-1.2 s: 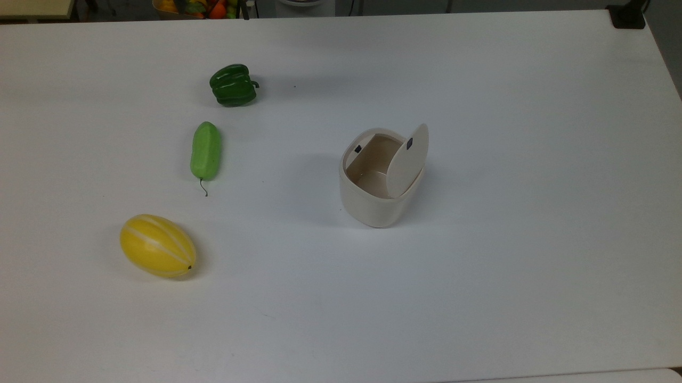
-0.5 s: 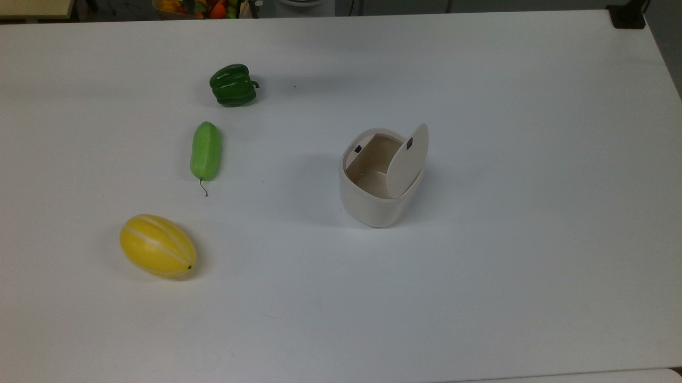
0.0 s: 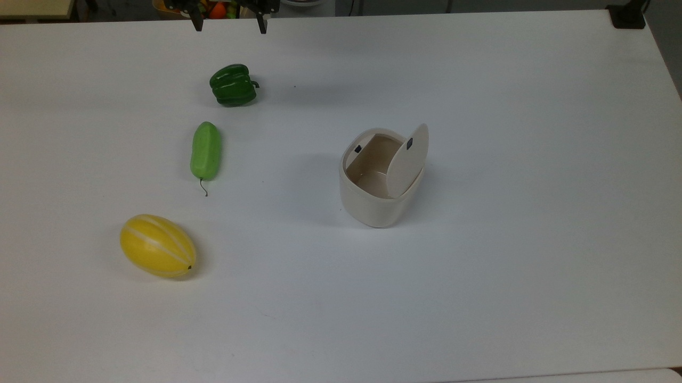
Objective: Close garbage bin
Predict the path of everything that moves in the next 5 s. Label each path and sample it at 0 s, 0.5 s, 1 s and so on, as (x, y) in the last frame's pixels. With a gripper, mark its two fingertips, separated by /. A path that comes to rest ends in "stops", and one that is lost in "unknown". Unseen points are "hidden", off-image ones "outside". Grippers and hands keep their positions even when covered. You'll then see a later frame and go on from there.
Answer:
white garbage bin lid: (407, 161) (407, 161) (407, 161) (407, 161) (407, 161) (400, 161) (387, 161) (382, 165) stops
gripper: (204, 28)/(262, 30) (254, 49)/(279, 46) (320, 73)/(320, 73) (389, 119)/(390, 119) (422, 153)/(422, 152) (412, 148)/(413, 148) (382, 151)/(383, 150) (374, 155)/(375, 155) (374, 155)/(374, 155) (315, 117)/(318, 116) (235, 55)/(261, 52)

